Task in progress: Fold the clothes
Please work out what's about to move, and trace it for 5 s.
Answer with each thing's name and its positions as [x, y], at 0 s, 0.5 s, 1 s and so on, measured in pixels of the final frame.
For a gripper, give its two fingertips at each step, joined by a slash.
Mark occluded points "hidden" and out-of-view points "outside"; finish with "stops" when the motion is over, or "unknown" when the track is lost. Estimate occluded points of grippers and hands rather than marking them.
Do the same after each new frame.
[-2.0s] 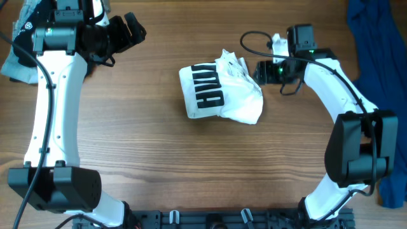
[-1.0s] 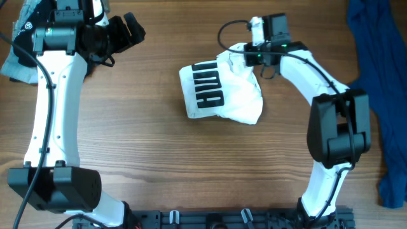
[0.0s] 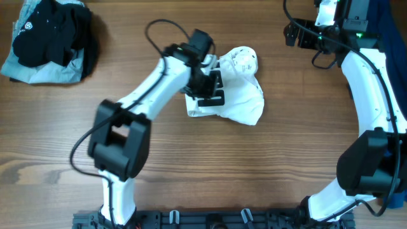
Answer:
white shirt with black lettering: [225, 88] [198, 85] [172, 82] [151, 80] [151, 80] [150, 80] [133, 75] [75, 47] [22, 37] [31, 34] [37, 32]
robot's left gripper: [205, 93]/[212, 94] [183, 91]/[195, 93] [127, 87]/[155, 90] [168, 67]/[197, 62] [166, 69]/[194, 65] [155, 72]/[181, 68] [155, 75]/[156, 75] [69, 23]/[71, 23] outside [9, 5]/[20, 7] [76, 4]/outside

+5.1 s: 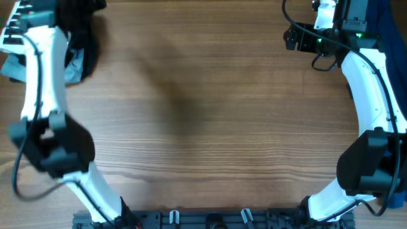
robot's left gripper: outside outside outside outside outside outside outside [76, 29]/[117, 24] [93, 102]/[131, 104] [102, 120]/[136, 120] [104, 122]/[137, 122]
robot's right gripper: [284, 36]/[311, 40] [314, 38]/[356, 37] [313, 35]/[357, 30] [275, 114]/[308, 105] [273, 122]/[305, 114] stops

